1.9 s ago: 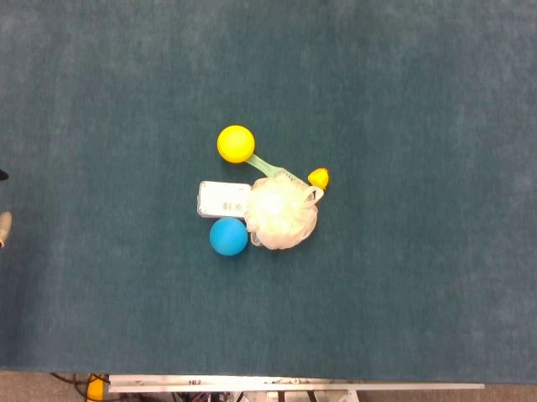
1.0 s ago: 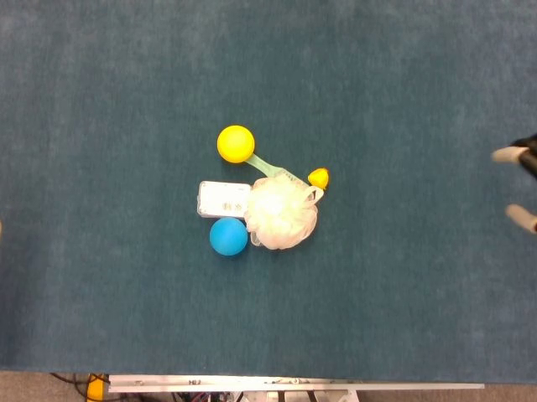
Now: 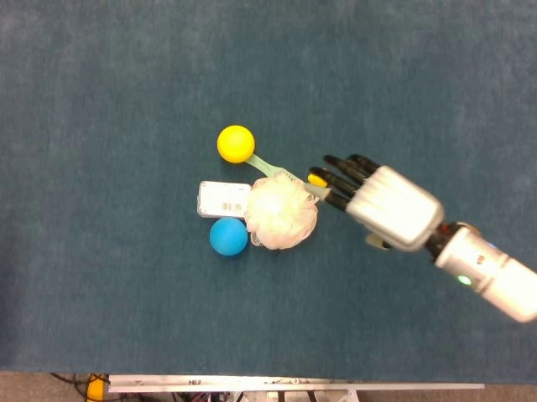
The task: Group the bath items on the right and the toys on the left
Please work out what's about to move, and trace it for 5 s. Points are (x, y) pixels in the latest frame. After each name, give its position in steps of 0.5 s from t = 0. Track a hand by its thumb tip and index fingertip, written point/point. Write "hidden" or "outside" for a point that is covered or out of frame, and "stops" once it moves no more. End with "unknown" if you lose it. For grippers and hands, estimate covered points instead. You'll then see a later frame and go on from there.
pink bath pouf: (282, 211) (282, 211) (285, 214) (299, 202) (341, 162) (378, 142) (378, 148) stops
left robot hand: outside outside outside outside outside outside (10, 230)/(14, 193) (31, 235)/(38, 199) (33, 243)/(42, 207) (20, 249)/(27, 211) (16, 251)/(24, 214)
right robot hand: (368, 239)/(304, 187) (332, 236)/(270, 187) (308, 232)/(256, 192) (316, 217)/(279, 178) (360, 182)/(328, 131) (402, 160)/(368, 100) (401, 171)/(356, 101) (397, 201)/(344, 137) (376, 210)/(328, 162) (344, 198)/(309, 161) (327, 191)/(298, 158)

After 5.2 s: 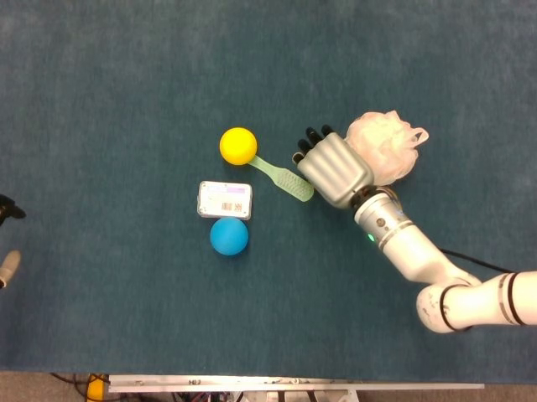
small yellow rubber duck: hidden hidden hidden hidden (285, 187) hidden hidden hidden (250, 280) (244, 291) (244, 291)
left robot hand: (17, 252)/(24, 215) (11, 254)/(18, 216) (11, 253)/(18, 216) (12, 253)/(19, 216) (9, 255)/(15, 217) (3, 257)/(9, 220) (4, 257)/(9, 220) (6, 256)/(12, 219) (30, 252)/(38, 212) (90, 248)/(95, 205) (162, 235)/(151, 205)
right robot hand: (323, 189)/(295, 159) (319, 187)/(298, 168) (320, 185)/(303, 170) (309, 191)/(292, 173) (285, 197)/(262, 175) (273, 202)/(247, 182) (275, 222)/(246, 201) (284, 232)/(247, 202) (311, 210)/(270, 167) (362, 173)/(324, 122) (410, 173)/(373, 116)

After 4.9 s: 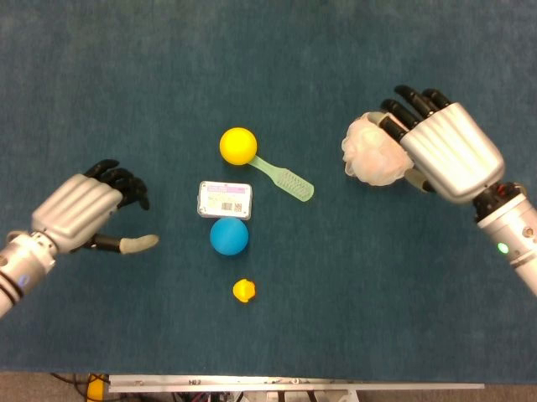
clear labelled plastic box: (225, 200) (225, 200) (227, 200) (244, 201) (244, 201) (244, 201) (260, 203) (286, 212) stops
left robot hand: (156, 240)/(146, 208) (185, 219)/(173, 194) (211, 229)/(198, 205) (247, 232)/(236, 205) (229, 222)/(218, 193) (224, 235)/(209, 206) (253, 244)/(237, 217) (285, 253)/(276, 221) (259, 243)/(252, 197) (187, 232)/(178, 166) (127, 239)/(113, 166)
right robot hand: (406, 173)/(369, 116) (425, 170)/(389, 112) (439, 168)/(405, 110) (448, 165)/(416, 106) (448, 168)/(416, 109) (451, 170)/(420, 111) (460, 168)/(431, 107) (462, 167)/(434, 106) (444, 186)/(409, 129) (396, 211)/(353, 163) (335, 225)/(290, 188)

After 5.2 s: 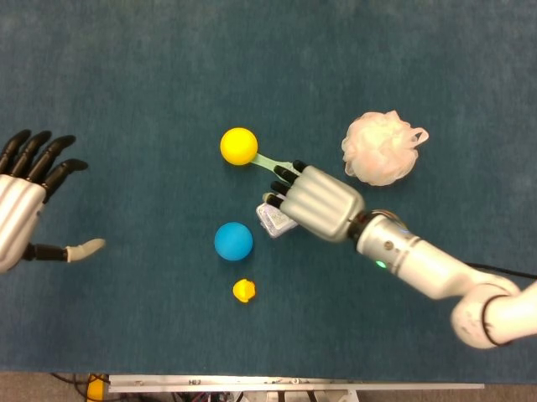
pink bath pouf: (381, 148) (381, 148) (381, 148) (381, 148) (388, 143) (404, 133) stops
clear labelled plastic box: (286, 212) (286, 212) (288, 211) (305, 206) (348, 191) (374, 181) (372, 187) stops
left robot hand: (103, 242)/(86, 166) (96, 248)/(79, 172) (96, 254)/(78, 177) (99, 257)/(84, 180) (106, 261)/(91, 184) (113, 263)/(98, 186) (110, 261)/(96, 185) (105, 258)/(90, 181) (100, 252)/(86, 175) (110, 233)/(138, 162) (179, 210)/(222, 134)
right robot hand: (310, 230)/(265, 198) (298, 227)/(256, 197) (294, 226)/(256, 197) (309, 222)/(277, 190) (353, 207)/(322, 172) (384, 195)/(346, 152) (379, 201)/(327, 150) (354, 207)/(297, 155) (329, 203)/(274, 150) (388, 181)/(339, 120) (459, 173)/(418, 101)

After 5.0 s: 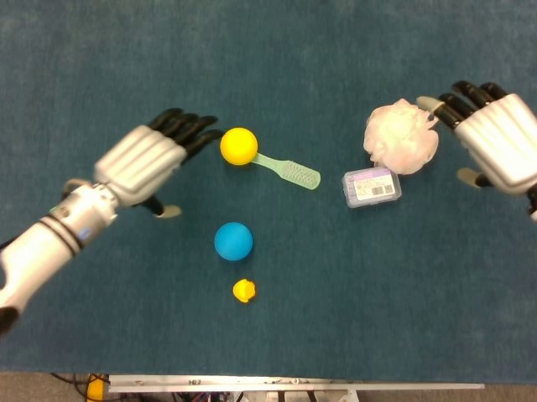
yellow ball: (239, 147) (239, 147) (239, 147) (239, 146) (236, 148) (223, 165) (207, 189) (200, 193) (191, 192) (180, 201) (173, 210)
left robot hand: (179, 210)/(222, 134) (224, 191)/(263, 130) (235, 181)/(266, 131) (241, 171)/(262, 134) (241, 169)/(255, 138) (230, 187)/(243, 154) (212, 212)/(227, 178) (205, 215)/(223, 180) (200, 203)/(215, 166) (181, 175)/(191, 135) (143, 159)/(139, 113)
right robot hand: (459, 173)/(418, 101) (474, 172)/(437, 99) (482, 173)/(446, 100) (487, 173)/(453, 100) (488, 173)/(457, 101) (482, 177)/(449, 107) (478, 185)/(442, 116) (481, 187)/(446, 119) (476, 188)/(441, 119) (460, 196)/(418, 132) (430, 207)/(381, 150)

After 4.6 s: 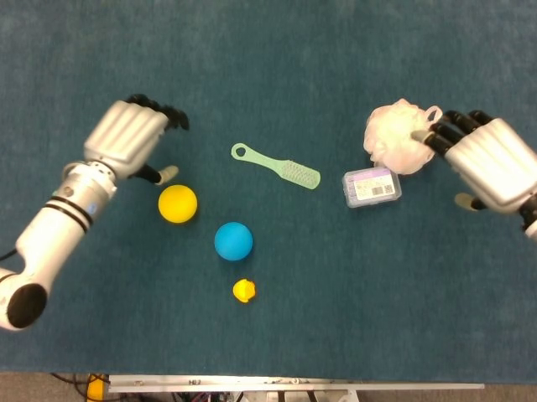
clear labelled plastic box: (372, 187) (372, 187) (372, 187) (372, 187) (372, 187) (372, 187) (372, 187) (380, 190) (389, 193) stops
pale green brush: (279, 167) (279, 167) (279, 167) (279, 167) (279, 167) (280, 167) (296, 176) (325, 193) (336, 199) stops
left robot hand: (176, 169)/(186, 128) (135, 157)/(127, 109) (111, 182)/(99, 131) (95, 189)/(82, 139) (84, 192)/(70, 142) (80, 193)/(64, 142) (82, 195)/(67, 143) (95, 198)/(82, 147) (102, 201)/(91, 149) (82, 214)/(89, 161) (110, 274)/(140, 227)
right robot hand: (456, 199)/(413, 135) (424, 209)/(373, 154) (364, 219)/(313, 170) (333, 210)/(289, 159) (312, 209)/(272, 158) (309, 214)/(268, 165) (327, 225)/(284, 179) (363, 242)/(317, 196) (389, 245)/(343, 197) (378, 238)/(331, 183) (442, 200)/(409, 131)

